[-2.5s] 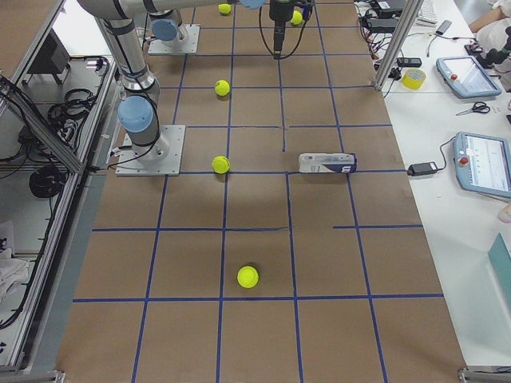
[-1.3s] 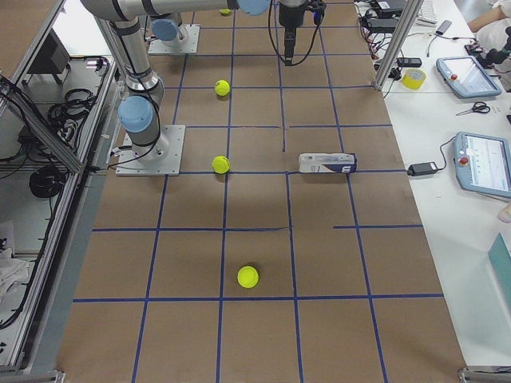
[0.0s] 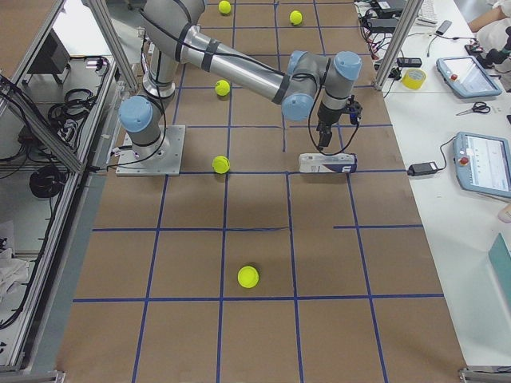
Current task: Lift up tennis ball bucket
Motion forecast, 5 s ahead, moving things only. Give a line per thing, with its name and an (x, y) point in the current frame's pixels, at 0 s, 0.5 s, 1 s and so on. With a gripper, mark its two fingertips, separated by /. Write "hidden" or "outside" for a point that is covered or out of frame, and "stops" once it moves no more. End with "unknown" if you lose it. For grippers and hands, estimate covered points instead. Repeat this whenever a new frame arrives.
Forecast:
white tennis ball can: (327, 163) (327, 163) (327, 163) (327, 154) (322, 114) (313, 96) (304, 78) (295, 61) (297, 63) (298, 65) (300, 67)
robot's right gripper: (319, 131)/(320, 149) (322, 150)/(325, 167) (322, 157)/(325, 174) (321, 153)/(324, 164) (316, 114)/(321, 123) (302, 80)/(311, 86) (295, 65)/(305, 67) (290, 65)/(301, 64) (292, 66)/(303, 64) (295, 71)/(307, 69) (292, 71)/(309, 68)

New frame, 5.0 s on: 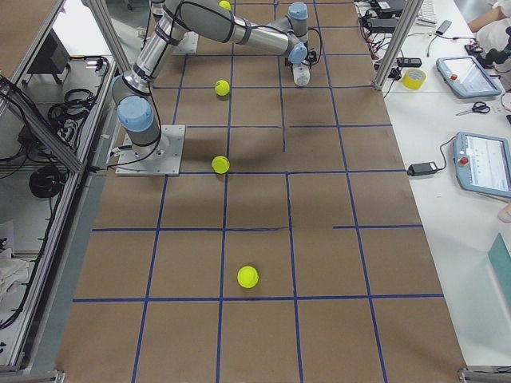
white tennis ball can: (300, 67) (307, 67) (303, 67) (303, 66) (304, 66) (304, 66) (304, 66) (304, 67) (305, 67) (306, 64) (309, 54)
robot's left gripper: outside outside outside (287, 3)/(288, 6) (297, 21)/(300, 21) (303, 37)/(307, 36) (303, 46)/(309, 45) (301, 50)/(308, 49) (301, 53)/(307, 52) (304, 52)/(306, 52) (313, 37)/(314, 37)
robot's right gripper: (292, 70)/(309, 68) (300, 57)/(319, 54) (304, 53)/(323, 54) (286, 52)/(299, 63) (276, 43)/(281, 57) (285, 33)/(289, 49) stops

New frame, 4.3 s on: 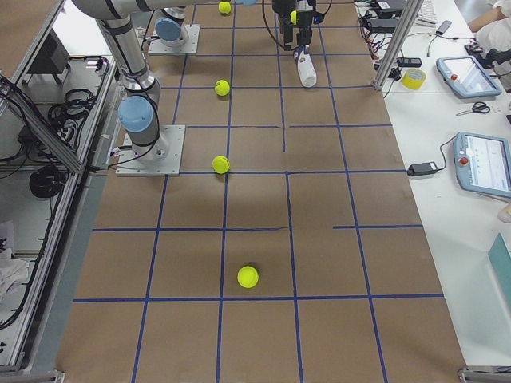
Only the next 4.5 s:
white tennis ball can: (305, 68) (309, 58) (310, 49) (311, 42) (311, 43) (311, 45) stops
robot's left gripper: (302, 54)/(306, 53) (310, 43)/(311, 43) (317, 29)/(317, 29) (314, 30)/(314, 30) (315, 34)/(315, 34) (311, 37)/(312, 40) (309, 34)/(313, 42) (307, 15)/(312, 24) outside outside

